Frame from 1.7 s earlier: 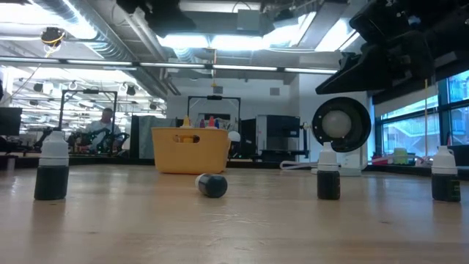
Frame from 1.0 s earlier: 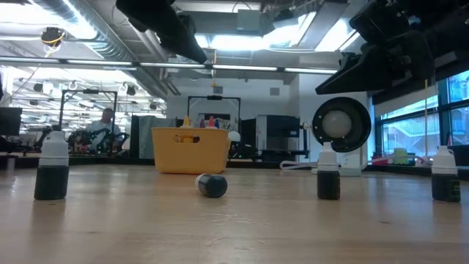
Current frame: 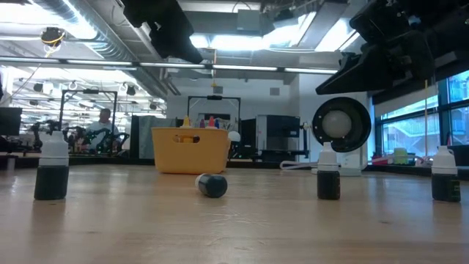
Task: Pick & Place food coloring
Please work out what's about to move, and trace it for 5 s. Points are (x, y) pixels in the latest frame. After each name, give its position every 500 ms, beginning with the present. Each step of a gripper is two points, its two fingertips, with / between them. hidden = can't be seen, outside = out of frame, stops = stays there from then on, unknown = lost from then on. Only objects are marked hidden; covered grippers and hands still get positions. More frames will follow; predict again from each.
dark food coloring bottle with white cap: (53, 168) (53, 168) (53, 168) (53, 168) (53, 168) (53, 168) (53, 168) (53, 168) (53, 168) (60, 167) (112, 116)
robot's left gripper: (200, 61)/(190, 36) (182, 62)/(158, 37) (146, 86)/(107, 66) (116, 112)/(62, 97) (103, 154)/(43, 155) (90, 163)/(25, 159) (93, 159)/(24, 150) (78, 167)/(7, 164) (86, 165)/(36, 166) (73, 165)/(52, 165) (117, 116)/(112, 113)

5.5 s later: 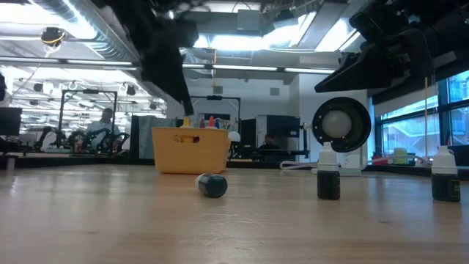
yellow plastic basket: (191, 150) (189, 150) (187, 150) (185, 150) stops
robot's left gripper: (186, 103)/(187, 102) (180, 140)/(182, 140) (177, 152)/(178, 152) (176, 152)/(179, 151) (177, 152)/(179, 151) (173, 153)/(175, 153) (179, 145)/(182, 144) (196, 90)/(198, 87) (180, 11)/(175, 3) outside outside
robot's right gripper: (323, 89)/(316, 89) (321, 93)/(314, 93) (321, 94)/(315, 94) (321, 94)/(315, 94) (321, 94)/(315, 94) (321, 94)/(315, 94) (321, 94)/(315, 94) (321, 94)/(315, 94) (318, 87)/(312, 88) (310, 51)/(303, 63) (326, 30)/(298, 46)

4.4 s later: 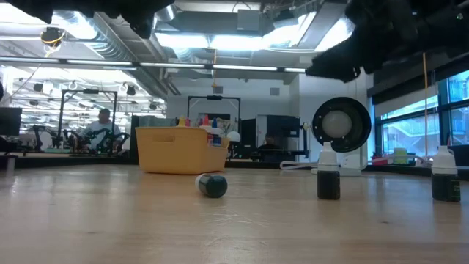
dark food coloring bottle with white cap: (328, 172) (328, 172) (328, 172) (328, 172) (328, 172) (328, 171) (260, 121) (213, 100) hidden hidden hidden
robot's left gripper: outside outside (173, 3)/outside (172, 7)/outside (172, 7)/outside (172, 7)/outside (172, 7)/outside (171, 12)/(165, 4) (174, 21)/(170, 14) stops
robot's right gripper: (313, 62)/(306, 72) (323, 9)/(298, 30) (348, 109)/(302, 113) (338, 164)/(308, 158) (327, 163)/(316, 161) (330, 165)/(317, 162) (263, 116)/(259, 116) (202, 86)/(202, 86) (200, 125)/(201, 124) (205, 133)/(206, 132) (207, 136)/(207, 135)

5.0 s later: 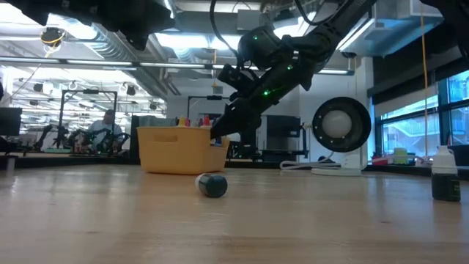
dark food coloring bottle with white cap: (211, 185) (211, 185) (211, 185) (209, 185) (201, 184) (192, 184) (185, 183) (184, 183) (187, 167) (196, 125) (202, 107)
robot's right gripper: (207, 136)/(207, 135) (208, 121)/(208, 119) (222, 104)/(216, 108) (219, 100)/(217, 109) (209, 137)/(217, 139) (201, 193)/(209, 187) (202, 196)/(205, 190) (201, 194)/(203, 189) (195, 191)/(199, 185) (197, 187)/(197, 183) (210, 90)/(212, 90)

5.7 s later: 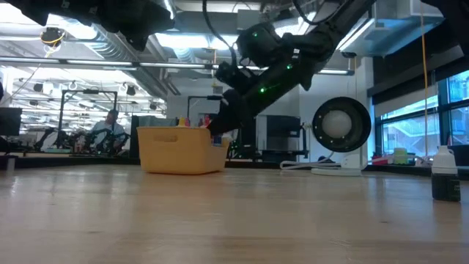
robot's left gripper: (174, 24)/(170, 18) (174, 24)/(170, 18) (174, 24)/(171, 18) (163, 7)/outside (95, 45)/(72, 33) (128, 18)/outside (139, 58)/outside (68, 109)/outside outside outside outside
robot's right gripper: (202, 134)/(204, 133) (202, 143)/(204, 143) (202, 144)/(204, 142) (205, 110)/(206, 110) (212, 117)/(212, 116) (216, 121)/(216, 121) (218, 124)/(219, 124) (219, 124)/(219, 125) (219, 124)/(219, 125) (221, 127)/(222, 127) (223, 128)/(223, 129)

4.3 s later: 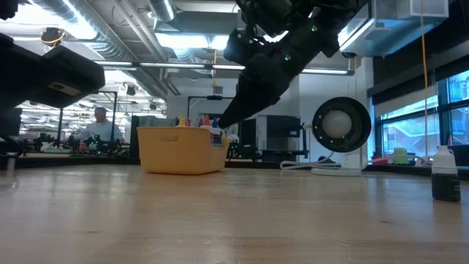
robot's left gripper: outside outside (65, 116)/(52, 114) (162, 87)/(162, 87) (179, 130)/(179, 130) (184, 152)/(185, 152) (184, 152)/(185, 153) (189, 137)/(190, 138) (194, 55)/(194, 47) (160, 3)/outside outside
robot's right gripper: (220, 125)/(220, 126) (222, 127)/(222, 128) (220, 123)/(219, 124) (223, 127)/(221, 126) (227, 132)/(227, 131) (227, 131)/(227, 132) (223, 127)/(224, 129) (223, 127)/(224, 129) (210, 108)/(207, 108) outside outside/(94, 10)

